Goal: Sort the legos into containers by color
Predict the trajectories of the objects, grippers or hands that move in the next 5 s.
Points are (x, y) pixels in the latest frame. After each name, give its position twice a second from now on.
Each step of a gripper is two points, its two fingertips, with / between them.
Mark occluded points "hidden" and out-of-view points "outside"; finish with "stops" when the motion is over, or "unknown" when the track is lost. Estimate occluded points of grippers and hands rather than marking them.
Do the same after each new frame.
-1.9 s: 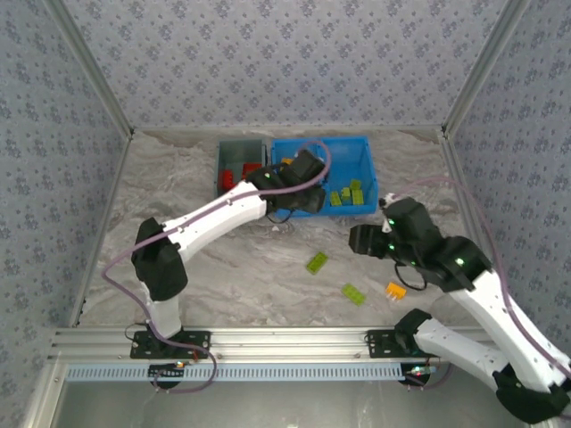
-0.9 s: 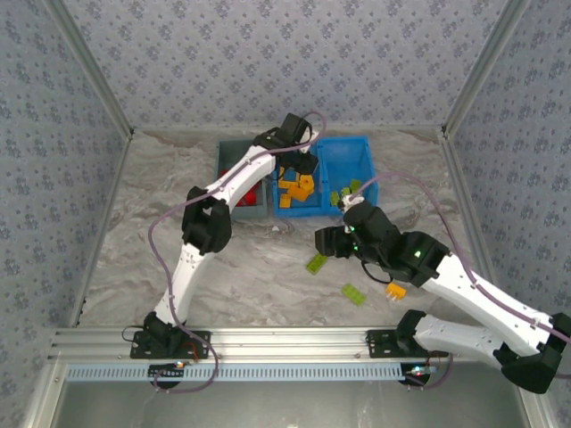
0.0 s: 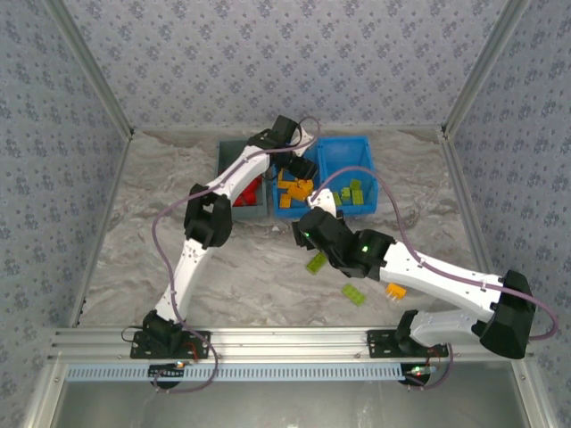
green flat brick: (317, 262) (317, 262) hidden hidden hidden (337, 181) stops
robot's left gripper: (299, 165)/(312, 172) (287, 154)/(303, 162) (265, 197)/(288, 210) (241, 237)/(262, 247) (266, 246)/(287, 257) (281, 249)/(303, 261) (312, 251)/(333, 268) (371, 282)/(381, 307) (384, 281)/(387, 307) (394, 285)/(396, 306) (398, 294)/(398, 298)
robot's right gripper: (300, 222)/(325, 216) (315, 238)/(337, 243) (308, 260)/(326, 271) (314, 260)/(321, 265) (341, 192)/(349, 196) (334, 176)/(345, 179) (345, 162)/(364, 168) (398, 185)/(425, 197) (401, 199)/(427, 211) (399, 202)/(425, 215) (399, 202)/(424, 215)

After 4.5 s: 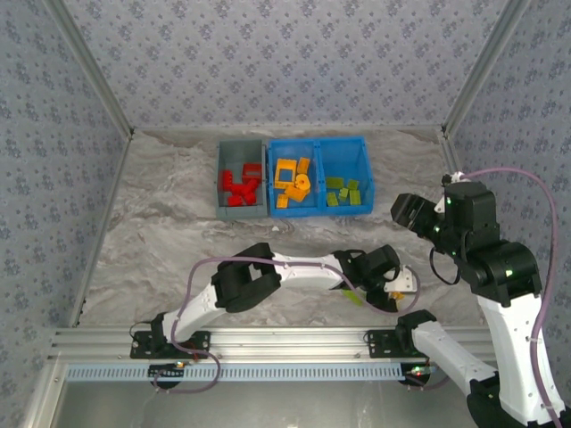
orange stepped brick: (395, 291) (396, 293) (366, 265) (307, 205) (301, 192) hidden hidden (304, 202) stops
robot's left gripper: (394, 285)/(396, 306) (398, 294)/(398, 298) (379, 270)/(380, 275) (303, 207)/(306, 211) (294, 191)/(298, 194) (303, 191)/(307, 193) (295, 187)/(309, 194) (283, 197)/(302, 207) (264, 230)/(284, 242) (263, 233)/(283, 245) (265, 260)/(284, 272)
robot's right gripper: (399, 203)/(425, 215) (399, 202)/(424, 215) (394, 202)/(418, 212) (323, 218)/(348, 214) (321, 223)/(346, 219) (324, 223)/(348, 220) (335, 248)/(361, 247) (342, 294)/(367, 290) (345, 296)/(366, 292) (347, 295)/(360, 295) (349, 293)/(358, 294)

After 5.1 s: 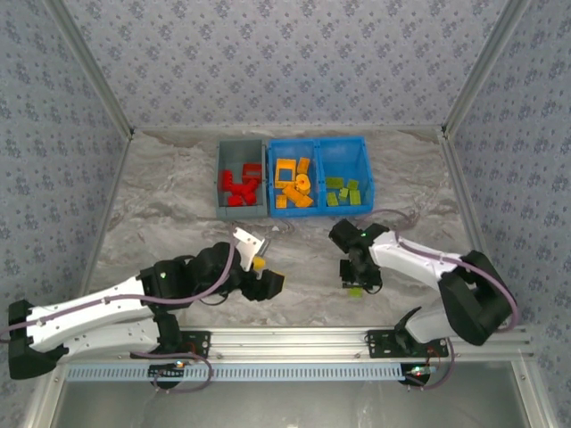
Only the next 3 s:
green flat brick: (355, 286) (352, 220) (349, 176) (348, 169) stops
robot's left gripper: (265, 264)/(284, 277) (270, 250)/(295, 265) (280, 200)/(311, 211) (279, 197)/(310, 209) (216, 187)/(249, 186) (165, 211)/(199, 202) (150, 227)/(180, 218)
robot's right gripper: (351, 286)/(360, 287) (355, 214)/(364, 216) (347, 166)/(354, 167) (341, 167)/(356, 168) (357, 146)/(393, 151) (402, 214)/(436, 226) (389, 209)/(420, 215)

